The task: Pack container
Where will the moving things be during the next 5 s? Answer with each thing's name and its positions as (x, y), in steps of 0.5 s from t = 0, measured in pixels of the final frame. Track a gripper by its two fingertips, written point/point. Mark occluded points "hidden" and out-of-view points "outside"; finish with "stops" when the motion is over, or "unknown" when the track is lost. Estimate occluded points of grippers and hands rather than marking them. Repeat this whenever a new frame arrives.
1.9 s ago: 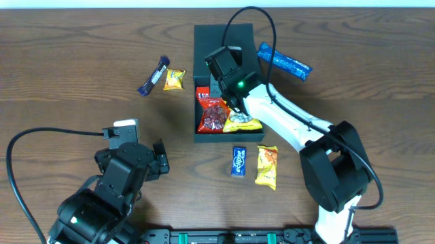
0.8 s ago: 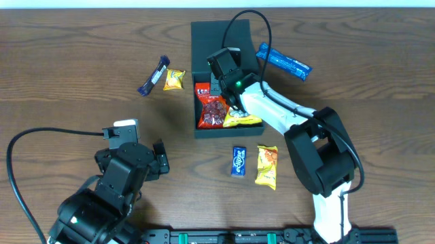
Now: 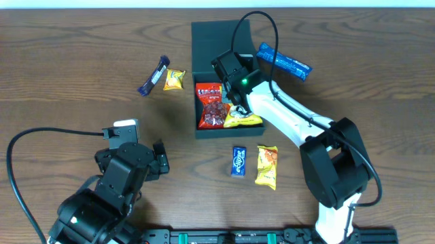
robot's right gripper: (242, 90)/(242, 90) (257, 91)/(257, 91) (260, 94)/(260, 94) (242, 92)/(242, 92) (264, 82)/(274, 84) (290, 55)/(312, 82) (284, 24)/(298, 57) (298, 38)/(302, 71) (289, 39)/(287, 70) (284, 49)/(281, 76) (289, 49)/(285, 75)

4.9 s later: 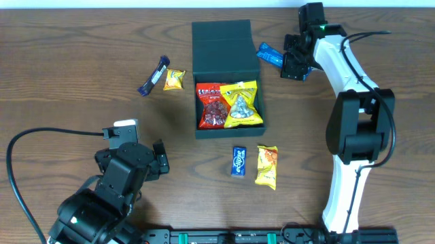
long bright blue snack pack: (284, 61) (284, 61) (284, 61) (284, 62) (284, 60) (284, 58) (282, 58) (266, 67) (251, 77) (247, 82) hidden
robot's right gripper: (288, 50)/(284, 75) (288, 49)/(284, 74) (286, 59)/(284, 75) (286, 62)/(286, 67) (285, 58)/(287, 62) (286, 55)/(288, 57) (290, 46)/(294, 48) (257, 58)/(262, 57) (242, 69)/(246, 64) (243, 80)/(244, 73) (236, 81)/(235, 74)

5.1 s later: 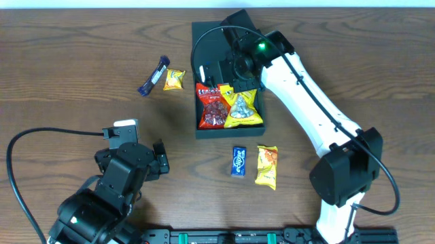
robot's right gripper: (234, 78)/(233, 72) (229, 80)/(228, 74) (229, 81)/(227, 75) (226, 83)/(224, 73) (218, 69)/(219, 57) (201, 58)/(215, 51) (228, 61)/(251, 58) (241, 82)/(267, 75) (243, 125)/(267, 103) (229, 140)/(264, 124) (241, 151)/(276, 157)

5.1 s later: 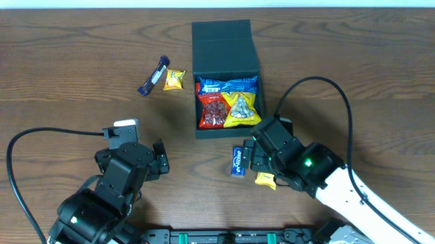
yellow and orange snack packet: (266, 167) (266, 167) (266, 167) (266, 167) (267, 166) (269, 163) (266, 162) (262, 154) stops
robot's right gripper: (244, 154)/(278, 162) (260, 152)/(288, 166) (271, 155)/(291, 166) (268, 165)/(280, 170) (271, 165)/(280, 168) (273, 162)/(275, 163) (269, 162)/(269, 162) (263, 145)/(265, 145) (254, 128)/(257, 129) (266, 151)/(267, 151) (253, 154)/(283, 150)

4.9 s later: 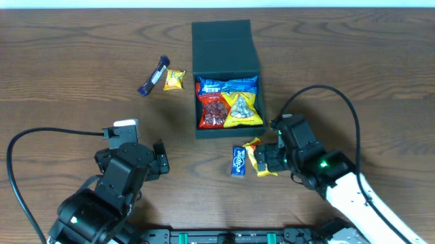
yellow and orange snack packet: (260, 157) (260, 157) (260, 157) (260, 157) (256, 157) (252, 155) (245, 141) (237, 121) (225, 109) (210, 107) (212, 107)
robot's right gripper: (255, 153)/(285, 149) (250, 161)/(277, 157) (249, 159)/(273, 157) (251, 157)/(267, 155) (253, 155)/(258, 154) (249, 154)/(252, 154) (241, 140)/(245, 140) (233, 116)/(236, 115) (224, 100)/(227, 101) (204, 98)/(207, 98) (209, 103)/(213, 104)

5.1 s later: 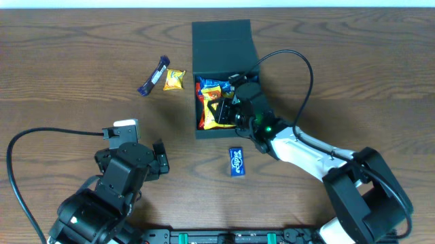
yellow and orange snack packet: (213, 107) (208, 108) stops
robot's right gripper: (209, 104)/(213, 104) (205, 105)/(209, 106) (200, 102)/(210, 103) (202, 99)/(208, 99) (211, 103)/(211, 103) (209, 105)/(209, 105) (210, 108)/(210, 108) (212, 107)/(212, 107) (231, 104)/(231, 104) (236, 136)/(236, 136) (254, 157)/(254, 157)

